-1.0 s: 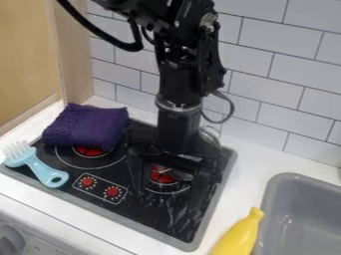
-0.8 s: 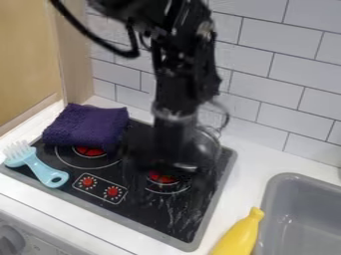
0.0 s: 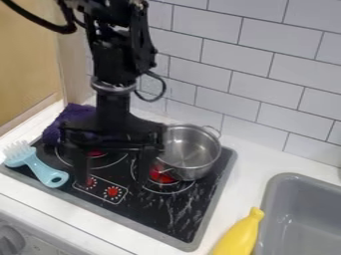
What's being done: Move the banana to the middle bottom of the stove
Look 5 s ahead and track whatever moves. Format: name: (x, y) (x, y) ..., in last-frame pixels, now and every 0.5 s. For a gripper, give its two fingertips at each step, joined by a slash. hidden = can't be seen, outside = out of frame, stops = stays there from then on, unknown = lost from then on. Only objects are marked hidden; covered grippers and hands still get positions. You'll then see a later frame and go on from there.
yellow toy banana: (236, 243) (236, 243) (236, 243) (236, 244) (236, 245) (226, 236) (209, 219) (143, 177) (109, 164) (103, 171) (102, 171)
black robot gripper: (81, 185)/(140, 187) (128, 204)/(191, 213) (176, 248)/(246, 253) (190, 251)/(248, 253) (203, 253)/(251, 253) (198, 247)/(241, 251) (182, 234)/(224, 245) (123, 197)/(166, 192) (93, 187)/(131, 168) (86, 195)/(123, 174) (83, 197)/(123, 173)

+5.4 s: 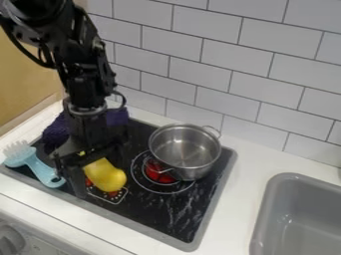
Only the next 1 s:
black robot gripper: (80, 198)/(124, 172) (77, 162)/(121, 145) (61, 126)/(113, 122)

